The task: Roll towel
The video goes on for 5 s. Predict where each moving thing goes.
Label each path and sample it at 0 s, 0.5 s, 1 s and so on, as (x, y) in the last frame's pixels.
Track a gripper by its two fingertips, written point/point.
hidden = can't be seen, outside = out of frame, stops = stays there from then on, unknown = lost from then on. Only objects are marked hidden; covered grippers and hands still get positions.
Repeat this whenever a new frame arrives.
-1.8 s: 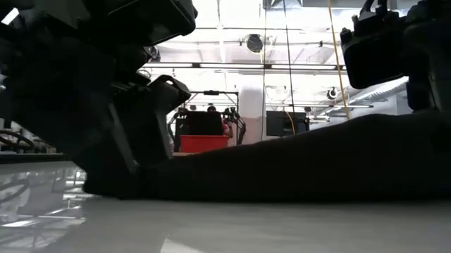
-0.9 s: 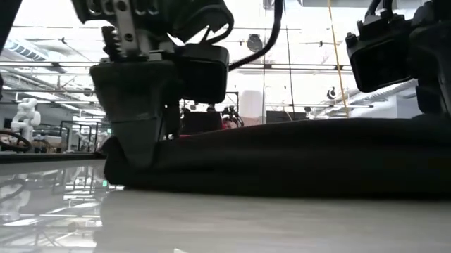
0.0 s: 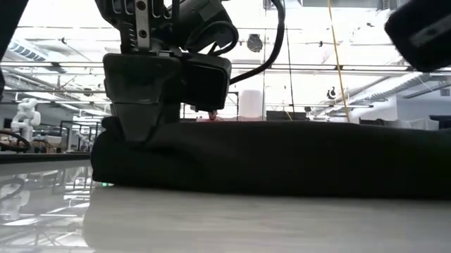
black towel: (278, 159) (271, 160) (254, 162) (264, 157) (259, 147) (253, 151) (259, 165) (264, 180) (274, 182) (283, 184) (292, 186)
left gripper: (137, 143)/(156, 143) (130, 138)/(151, 139) (125, 135)/(149, 138) (115, 134)/(140, 136) (92, 111)/(120, 115) (87, 109)/(115, 113) (98, 129)/(124, 132) (110, 150)/(134, 152) (105, 165)/(129, 162) (100, 180)/(124, 172) (94, 195)/(118, 183)
right gripper: outside (450, 161)/(433, 156) (439, 181)/(416, 170) (428, 161)/(403, 153) (438, 128)/(413, 127) (446, 126)/(420, 128) (443, 146)/(414, 146) (440, 165)/(409, 164) stops

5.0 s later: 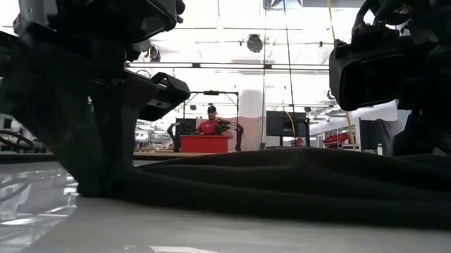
black towel: (292, 186) (295, 182) (297, 179) (300, 176) (282, 183) (264, 183) (252, 132) (258, 127) (278, 155) (284, 163) (287, 167)
left gripper: (94, 195)/(118, 183) (96, 195)/(118, 183) (97, 195)/(117, 183) (99, 195)/(117, 183) (102, 194)/(120, 181) (80, 190)/(100, 179) (41, 112)/(66, 109) (55, 105)/(80, 103) (106, 145)/(125, 139) (118, 152)/(136, 147) (120, 151)/(138, 147)
right gripper: (439, 167)/(407, 164) (443, 164)/(421, 159) (447, 161)/(434, 153) (450, 159)/(447, 148) (450, 195)/(443, 184) (450, 193)/(438, 183) outside outside outside outside outside

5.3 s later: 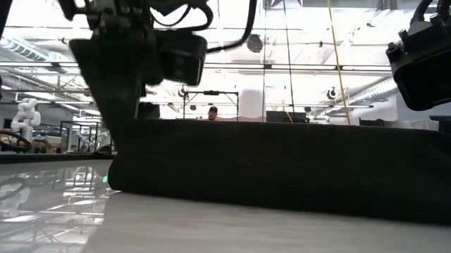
black towel: (289, 169) (289, 169) (289, 169) (301, 174) (314, 175) (328, 164) (329, 164) (324, 166) (309, 176) (304, 178) (302, 177)
left gripper: (122, 150)/(140, 148) (109, 7)/(137, 39) (137, 96)/(185, 129) (139, 145)/(185, 158) (149, 181)/(186, 177) (177, 181)/(189, 174) (179, 181)/(191, 173) (180, 181)/(192, 173) (179, 181)/(191, 173) (169, 179)/(186, 173) (158, 179)/(180, 174)

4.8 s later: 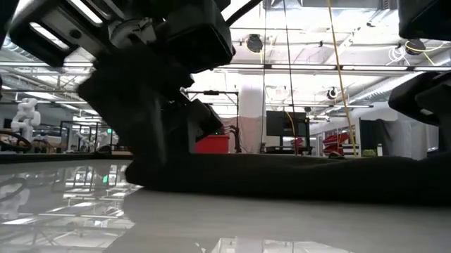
black towel: (300, 178) (305, 177) (285, 163) (292, 150) (290, 160) (280, 167) (280, 168) (280, 168) (280, 167) (271, 171) (260, 170)
left gripper: (154, 177)/(178, 173) (164, 182)/(182, 175) (144, 148)/(166, 144) (171, 121)/(185, 121) (158, 152)/(173, 148) (143, 168)/(160, 161) (142, 169)/(160, 162) (145, 168)/(162, 161) (147, 167)/(163, 160) (146, 167)/(163, 160) (147, 131)/(171, 135)
right gripper: (450, 188)/(440, 178) outside outside outside outside outside outside outside outside (450, 165)/(446, 155) outside

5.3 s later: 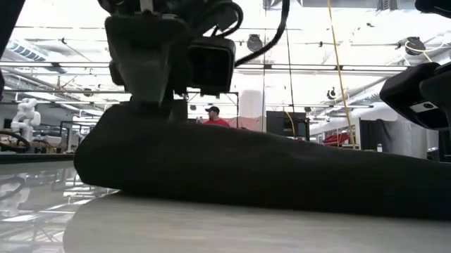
black towel: (254, 169) (254, 172) (254, 174) (260, 176) (276, 180) (288, 181) (283, 170) (278, 159) (278, 169) (264, 166) (272, 163)
left gripper: (148, 109)/(175, 119) (102, 58)/(142, 88) (69, 73)/(134, 102) (66, 124)/(139, 138) (95, 163)/(139, 162) (117, 190)/(139, 178) (113, 169)/(136, 162) (109, 149)/(133, 145) (117, 167)/(137, 160) (84, 161)/(111, 155) (109, 153)/(131, 149)
right gripper: outside outside outside outside outside outside outside (450, 142)/(433, 141) (449, 160)/(431, 155) outside outside

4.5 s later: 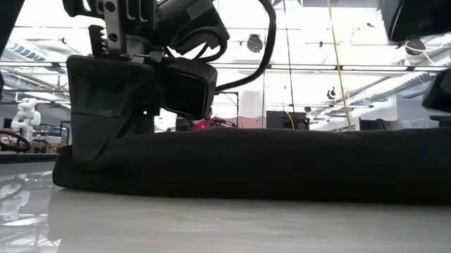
black towel: (264, 166) (272, 163) (273, 161) (275, 153) (281, 145) (276, 153) (271, 162) (273, 162) (275, 163) (295, 174) (308, 173)
left gripper: (84, 161)/(111, 155) (109, 153)/(131, 149) (125, 143)/(145, 142) (128, 124)/(149, 127) (128, 111)/(151, 115) (124, 119)/(150, 122) (119, 126)/(149, 129) (121, 86)/(158, 107) (122, 46)/(167, 85) (130, 144)/(171, 155) (136, 180)/(172, 179)
right gripper: outside outside (450, 165)/(434, 158) (450, 176)/(439, 167) outside outside outside outside outside outside (450, 148)/(440, 141)

